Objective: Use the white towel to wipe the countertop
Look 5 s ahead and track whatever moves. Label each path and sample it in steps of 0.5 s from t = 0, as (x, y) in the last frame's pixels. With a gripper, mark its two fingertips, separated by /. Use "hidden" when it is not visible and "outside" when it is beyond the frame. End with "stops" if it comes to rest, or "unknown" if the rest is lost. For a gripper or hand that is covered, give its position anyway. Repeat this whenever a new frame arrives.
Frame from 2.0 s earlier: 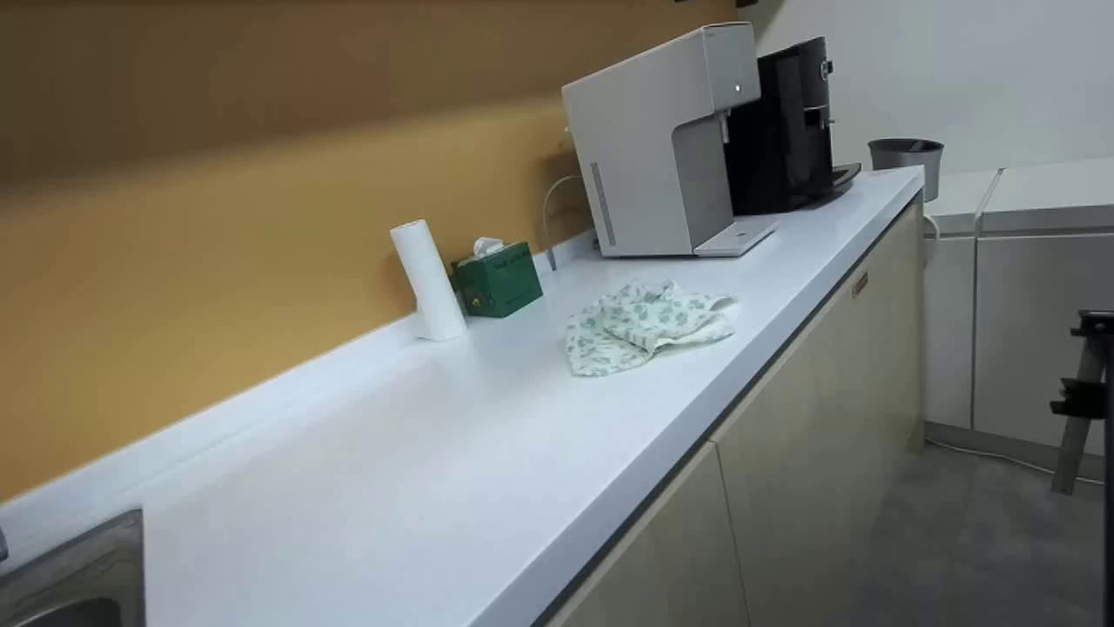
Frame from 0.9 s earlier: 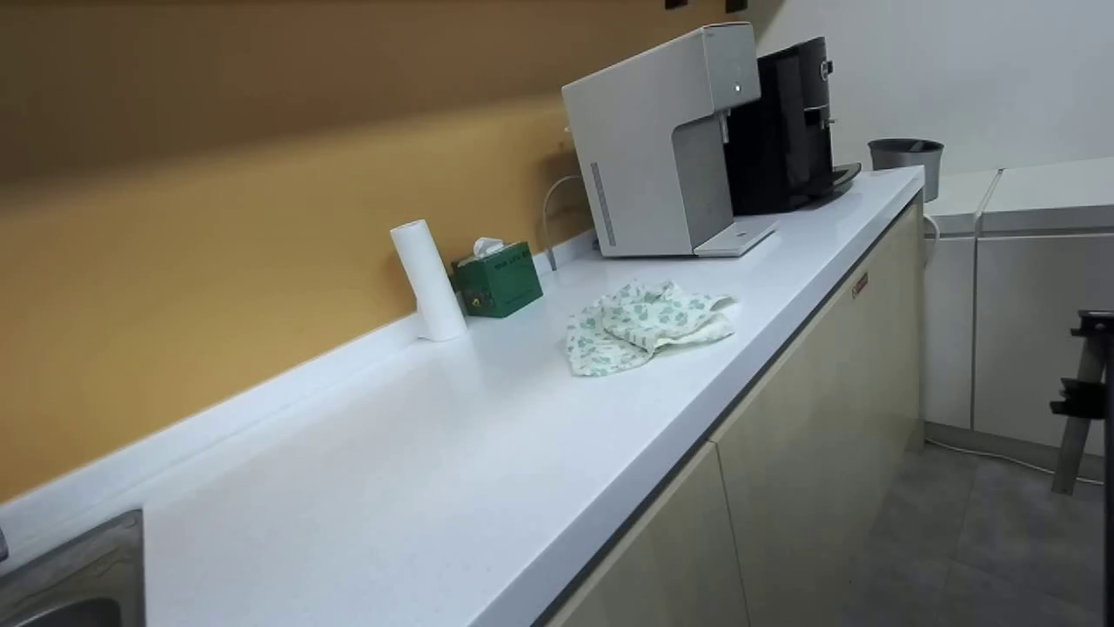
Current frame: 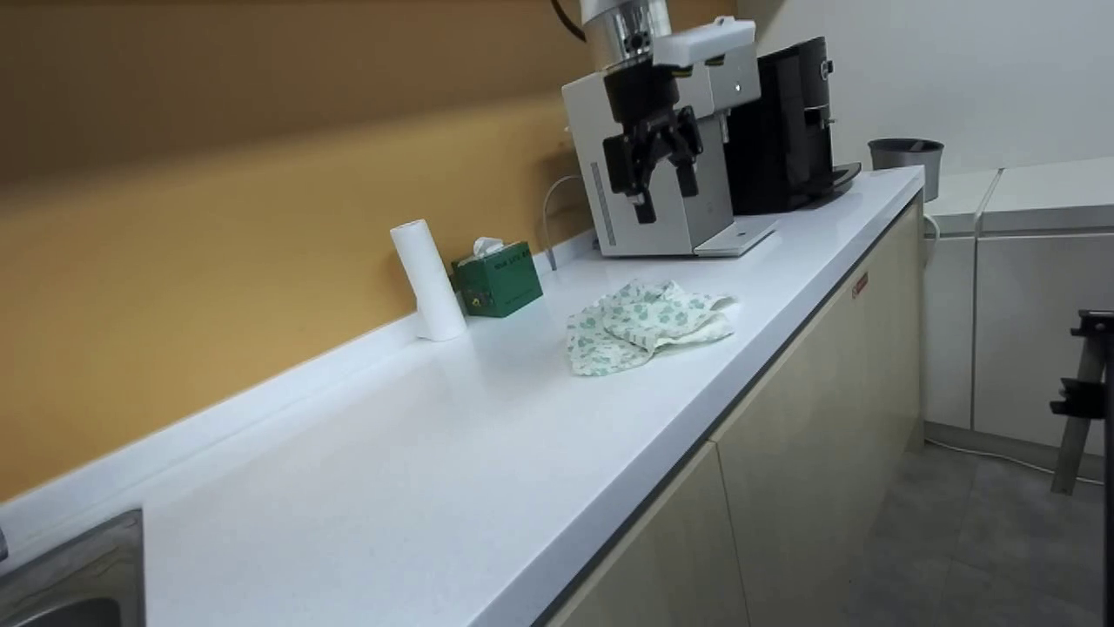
white towel with green pattern: (646, 324) (646, 324) (646, 324) (646, 325) (651, 320) (677, 309) (709, 298) (685, 306) (674, 313) (668, 319) (667, 321)
gripper: (687, 194)/(649, 218) (665, 265)/(623, 286) (640, 285)/(599, 306) (637, 296)/(609, 313) (643, 302)/(635, 307) (674, 292)/(673, 292) (716, 273)/(715, 273) (688, 302)/(687, 302) (604, 337)/(602, 338) (589, 359)/(588, 360) (679, 308)/(678, 309)

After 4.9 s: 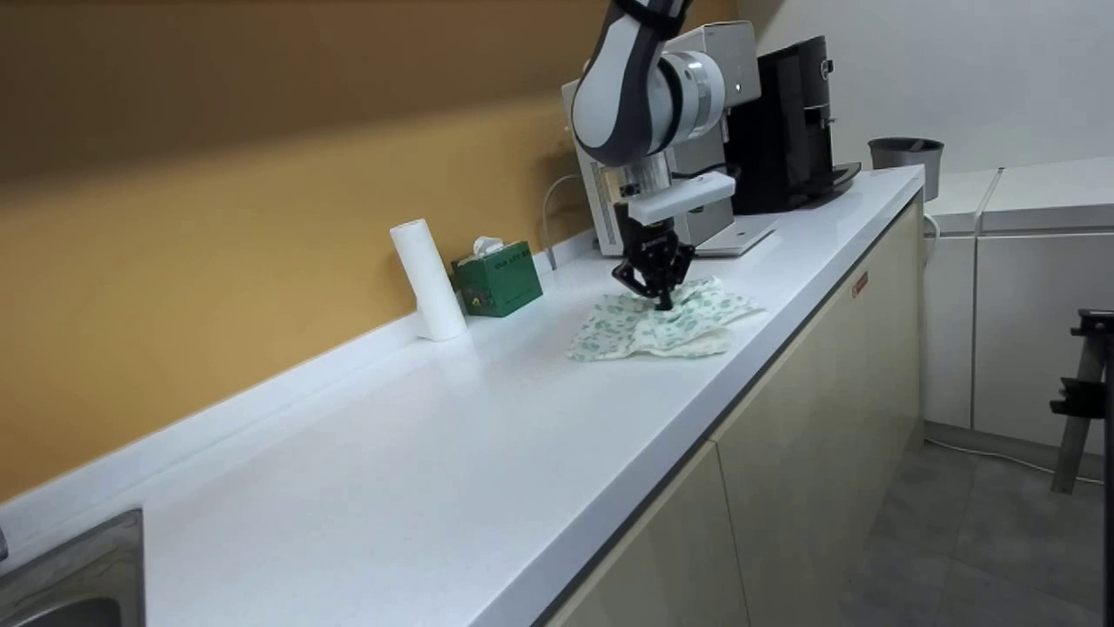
white towel with green pattern: (663, 324) (689, 304) (643, 325) (590, 366) (608, 383) (622, 363) (634, 316) (621, 300) (581, 321) (593, 330) (650, 316)
gripper: (666, 316)/(665, 317) (710, 290)/(709, 290) (645, 314)/(644, 314) (582, 364)/(581, 364) (626, 361)/(625, 362) (624, 350)/(623, 350) (650, 302)/(649, 302) (630, 294)/(629, 294) (584, 316)/(583, 317) (588, 333)/(586, 333) (666, 309)/(665, 310)

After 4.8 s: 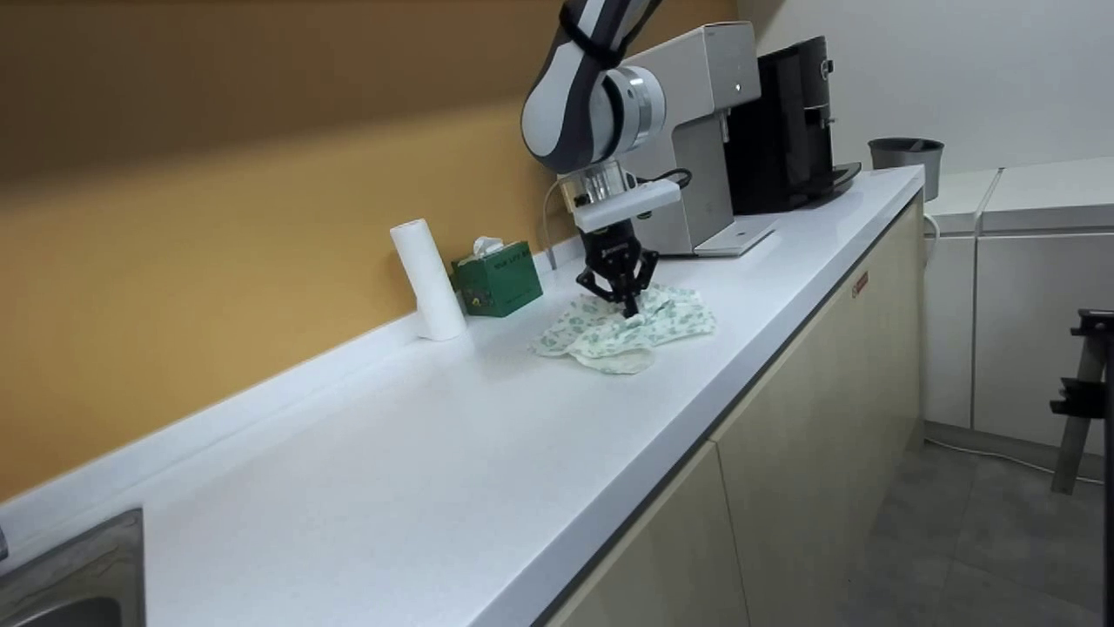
white towel with green pattern: (625, 327) (688, 300) (658, 308) (620, 318) (641, 317) (675, 313) (710, 308) (697, 342) (675, 368) (623, 361) (585, 339)
gripper: (635, 322)/(634, 322) (699, 293)/(698, 294) (694, 293)/(692, 294) (630, 312)/(629, 312) (609, 324)/(608, 324) (640, 318)/(639, 318) (715, 301)/(714, 301) (708, 322)/(707, 323) (682, 353)/(681, 354) (629, 351)/(628, 352) (591, 332)/(587, 333)

